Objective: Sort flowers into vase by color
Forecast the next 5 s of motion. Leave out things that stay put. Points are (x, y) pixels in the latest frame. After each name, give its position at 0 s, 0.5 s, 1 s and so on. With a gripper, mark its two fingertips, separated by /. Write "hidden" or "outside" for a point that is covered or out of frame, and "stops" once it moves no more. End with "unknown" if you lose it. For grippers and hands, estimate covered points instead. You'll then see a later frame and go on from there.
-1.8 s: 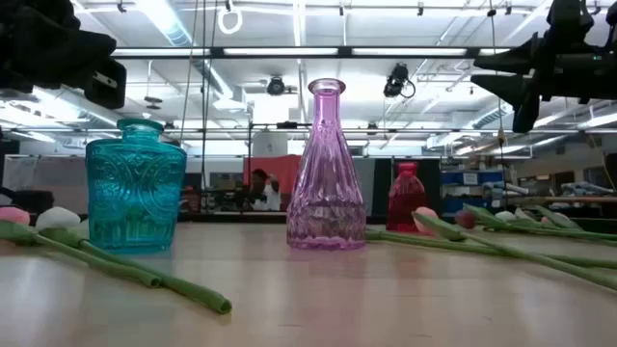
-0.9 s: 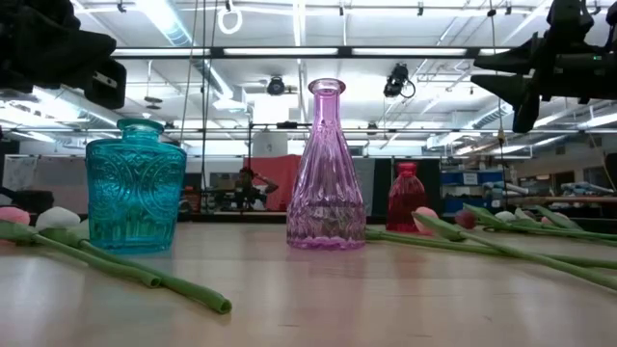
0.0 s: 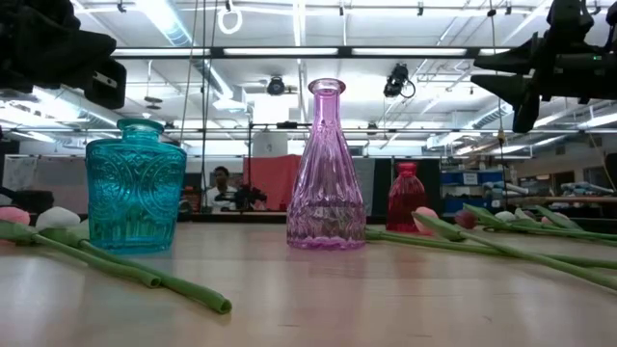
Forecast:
pink tulip: (67, 249) (67, 249) (67, 249) (67, 249) (67, 249) (67, 249) (67, 249) (67, 249) (67, 249) (56, 244) (32, 202)
robot's left gripper: (111, 44)/(108, 41) (113, 15)/(109, 12) outside (169, 36)/(168, 33) (202, 10)/(202, 6) outside outside outside/(46, 162) outside/(32, 202) outside/(25, 237) (35, 216)/(37, 215)
robot's right gripper: (473, 65)/(471, 80) (473, 65)/(471, 80) (474, 61)/(471, 76) (461, 99)/(462, 112) (440, 89)/(441, 100) (440, 79)/(441, 89) (432, 58)/(431, 67) (443, 55)/(437, 64) (450, 50)/(441, 60) stops

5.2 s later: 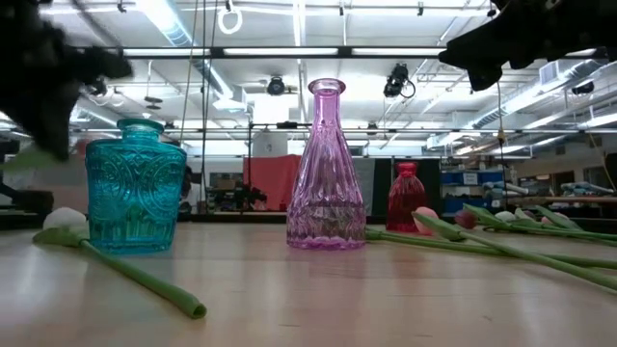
pink tulip: (35, 158) (102, 66) hidden (326, 37) (330, 60) (330, 84) (324, 101) (321, 110) stops
teal glass vase: (136, 188) (136, 188) (136, 188) (136, 188) (136, 188) (136, 188) (136, 188) (136, 188) (136, 188) (136, 188) (150, 189)
robot's left gripper: (68, 157)/(70, 157) outside outside outside outside outside (265, 14)/outside (73, 67)/(63, 55) (54, 156)/(30, 160) (80, 171)/(68, 170) (84, 206)/(60, 211)
robot's right gripper: (449, 47)/(441, 57) (442, 52)/(436, 59) (433, 67)/(430, 75) (435, 78)/(433, 85) (435, 79)/(433, 86) (436, 78)/(433, 85) (437, 78)/(434, 85) (437, 70)/(433, 78) (438, 65)/(434, 73) (435, 74)/(432, 82) (428, 87)/(425, 95)

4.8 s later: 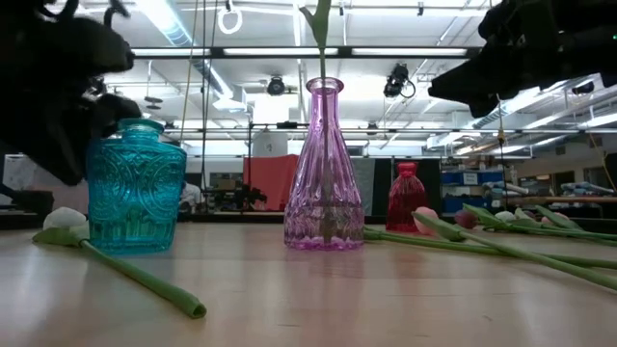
white tulip: (114, 262) (114, 234) (114, 206) (116, 184) (144, 207) (147, 229) (145, 237) (145, 237) (145, 237) (146, 237) (140, 235)
teal glass vase: (136, 188) (171, 190) (206, 192) (227, 193) stops
robot's left gripper: (97, 185)/(76, 185) (80, 235)/(53, 243) (51, 222)/(49, 222) (60, 136)/(59, 136) (115, 145)/(106, 147) (105, 159)/(95, 160) (90, 212)/(111, 204) (92, 210)/(113, 205) (95, 213)/(117, 209) (84, 230)/(104, 226) (94, 227)/(112, 224)
robot's right gripper: (432, 85)/(428, 92) (424, 89)/(421, 97) (423, 88)/(420, 95) (423, 84)/(420, 91) (424, 79)/(420, 87) (424, 80)/(420, 88) (428, 73)/(422, 82) (434, 68)/(426, 78) (444, 62)/(434, 72) stops

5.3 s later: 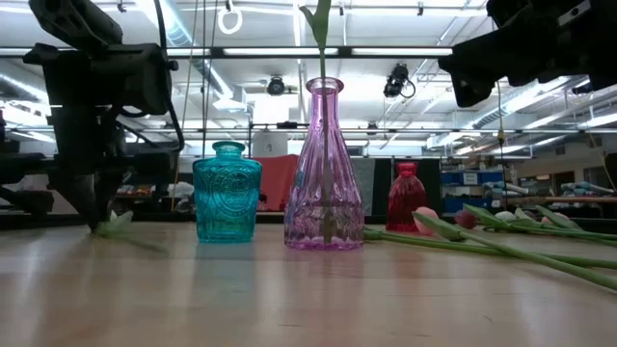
white tulip: (128, 233) (155, 182) (181, 132) (207, 81) hidden (315, 34) (312, 43) (313, 57) (320, 78) (322, 99) (322, 111)
robot's left gripper: (98, 232)/(103, 231) (135, 192)/(135, 192) (252, 45)/(252, 45) outside outside outside outside outside outside outside (281, 25)/(280, 3)
robot's right gripper: (454, 52)/(441, 63) (455, 54)/(441, 65) (468, 53)/(456, 63) (460, 73)/(454, 82) (449, 76)/(447, 84) (448, 76)/(446, 84) (448, 73)/(446, 81) (448, 72)/(446, 80) (448, 67)/(446, 76) stops

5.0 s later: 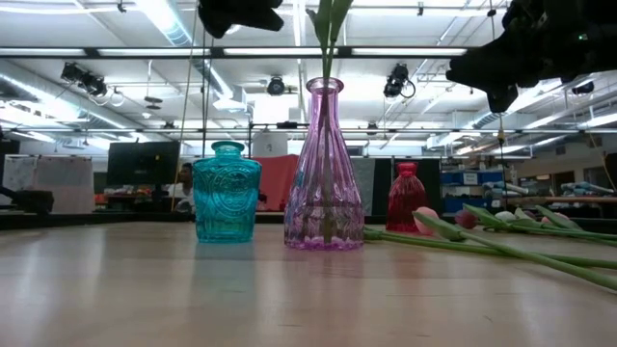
robot's left gripper: (281, 25)/(280, 3) (322, 1)/outside (330, 34)/(346, 21) (335, 31)/(351, 16) (337, 26)/(347, 16) (339, 13)/(340, 13) (338, 7)/(339, 6) (335, 54)/(346, 46) (324, 37)/(335, 29) (335, 53)/(346, 46) (341, 54)/(343, 53)

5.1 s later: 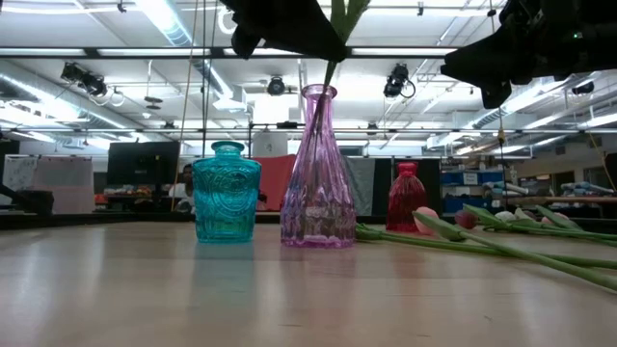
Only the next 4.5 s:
white tulip: (319, 112) (310, 81) (298, 32) (238, 45) (228, 76) (222, 97) (220, 103) (235, 108) (243, 118) (248, 128)
teal glass vase: (227, 193) (227, 193) (227, 193) (227, 193) (227, 193) (223, 193) (212, 195) (218, 198) (231, 200) (233, 200)
robot's left gripper: (343, 55)/(344, 54) outside outside outside outside (229, 34)/(230, 33) (226, 73)/(226, 72) (242, 102)/(242, 102) (250, 113)/(250, 113) (242, 123)/(247, 121)
robot's right gripper: (445, 60)/(441, 70) (445, 60)/(441, 69) (445, 60)/(441, 69) (441, 70)/(438, 79) stops

